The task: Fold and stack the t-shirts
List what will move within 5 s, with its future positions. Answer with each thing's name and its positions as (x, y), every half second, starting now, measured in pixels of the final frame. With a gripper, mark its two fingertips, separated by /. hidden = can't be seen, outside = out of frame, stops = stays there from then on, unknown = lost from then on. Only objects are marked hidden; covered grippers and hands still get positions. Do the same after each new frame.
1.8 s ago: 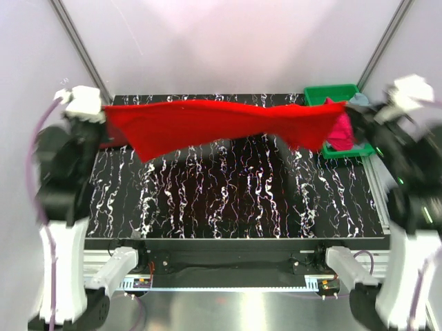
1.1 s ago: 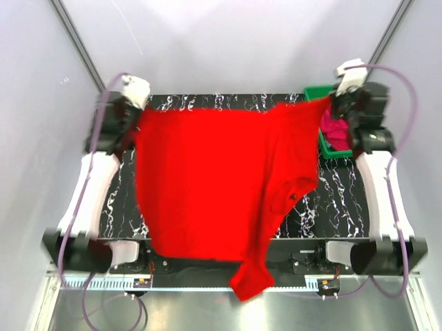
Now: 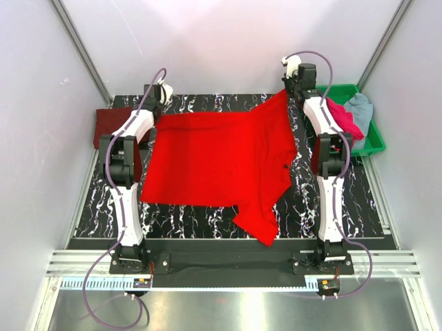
left gripper: (156, 123)/(158, 121) (149, 117)/(158, 115) (157, 144)/(169, 144) (167, 173)/(180, 176) (168, 175)/(181, 178) (169, 170)/(183, 172) (169, 148)/(182, 150) (164, 128)/(176, 129) (160, 114)/(171, 114) stops
right gripper: (285, 88)/(287, 91) (286, 101)/(296, 103) (282, 130)/(293, 134) (278, 156)/(287, 163) (280, 151)/(291, 157) (294, 141)/(304, 146) (299, 129)/(308, 133) (293, 118)/(302, 123) (285, 110)/(294, 115) (282, 112)/(291, 117) (278, 115)/(288, 120)

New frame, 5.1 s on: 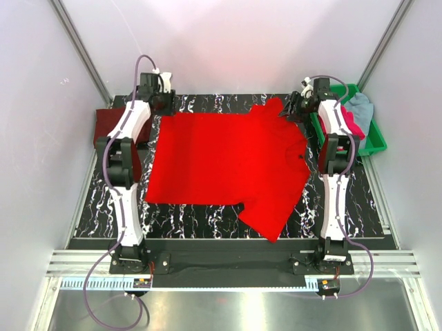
left gripper: (162, 116)/(174, 116) (180, 143)/(189, 142) (183, 167)/(192, 166) (183, 180)/(193, 178) (181, 183)/(191, 181) (180, 185)/(189, 184) (174, 186)/(184, 186) (168, 188)/(179, 189) (164, 192)/(174, 193) (162, 193)/(173, 195) (159, 151)/(171, 153)
right gripper: (278, 116)/(287, 121) (278, 122)/(287, 127) (276, 143)/(286, 148) (276, 156)/(286, 161) (277, 161)/(287, 167) (278, 167)/(289, 172) (280, 168)/(291, 173) (281, 169)/(293, 174) (283, 168)/(295, 173) (284, 166)/(296, 170) (294, 127)/(304, 132)

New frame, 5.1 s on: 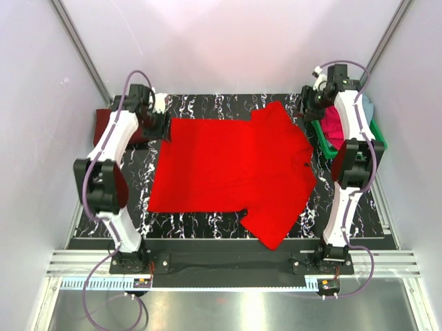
left gripper: (158, 139)/(170, 142) (155, 127)/(166, 128) (152, 123)/(163, 123) (153, 124)/(164, 123) (159, 124)/(169, 123) (165, 123)/(169, 122) (163, 122)/(166, 122) (164, 122)/(170, 121) (166, 121)/(172, 120) (166, 118)/(168, 117) (162, 112)/(165, 111)
right gripper: (297, 116)/(306, 121) (289, 113)/(298, 118) (285, 110)/(294, 116) (281, 110)/(290, 115) (273, 112)/(281, 115) (278, 111)/(282, 113) (282, 110)/(285, 113) (284, 110)/(286, 112) (286, 110)/(288, 112) (286, 109)/(289, 111) (289, 107)/(291, 109)

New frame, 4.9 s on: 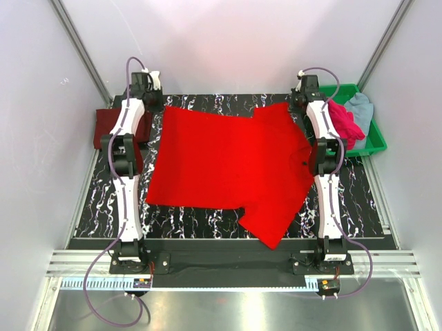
bright red t-shirt: (236, 165) (236, 165) (235, 166) (235, 171) (235, 174) (234, 178) (234, 180) stops
left gripper: (162, 111)/(164, 110) (164, 117)/(166, 115) (161, 119)/(164, 118) (158, 127)/(160, 125) (154, 128)/(157, 128) (153, 133)/(156, 133) (153, 140)/(155, 139) (152, 147)/(155, 146) (151, 151)/(155, 150) (148, 141)/(155, 141) (154, 141)/(162, 140)
right gripper: (289, 108)/(291, 110) (292, 102)/(294, 104) (293, 107)/(295, 109) (294, 112)/(296, 114) (296, 121)/(298, 123) (298, 134)/(300, 137) (294, 149)/(297, 150) (294, 157)/(296, 159) (295, 157)/(298, 158) (290, 151)/(299, 154) (286, 147)/(294, 150)

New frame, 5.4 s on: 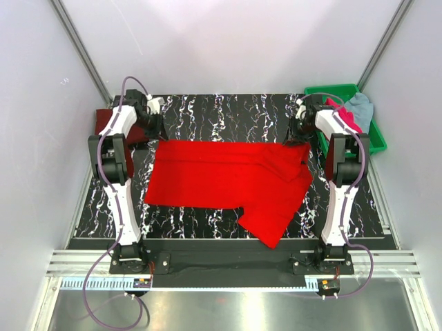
left gripper: (160, 140)/(168, 140) (164, 160)/(170, 160) (160, 151)/(167, 151) (156, 151)/(162, 150) (153, 156)/(158, 155) (153, 161)/(156, 160) (153, 166)/(157, 165) (155, 155)/(161, 154) (156, 151)/(163, 151) (156, 151)/(161, 150) (155, 150)/(160, 149)

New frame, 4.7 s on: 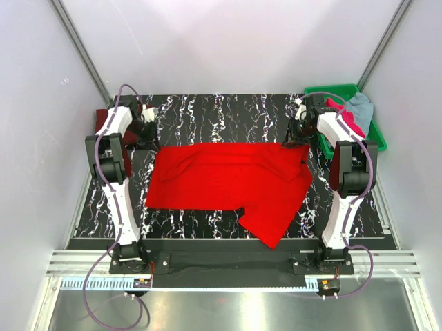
left gripper: (155, 150)/(160, 150) (155, 149)/(159, 148) (154, 146)/(159, 144) (155, 152)/(159, 151) (155, 149)/(159, 148) (152, 140)/(156, 139) (153, 143)/(159, 142) (166, 149)/(174, 148) (169, 153)/(176, 152) stops
right gripper: (282, 146)/(289, 148) (282, 147)/(289, 148) (282, 148)/(289, 149) (282, 148)/(289, 149) (282, 150)/(287, 152) (283, 152)/(287, 152) (279, 150)/(284, 151) (261, 145)/(269, 146) (259, 147)/(267, 147) (262, 150)/(267, 148) (257, 167)/(261, 166)

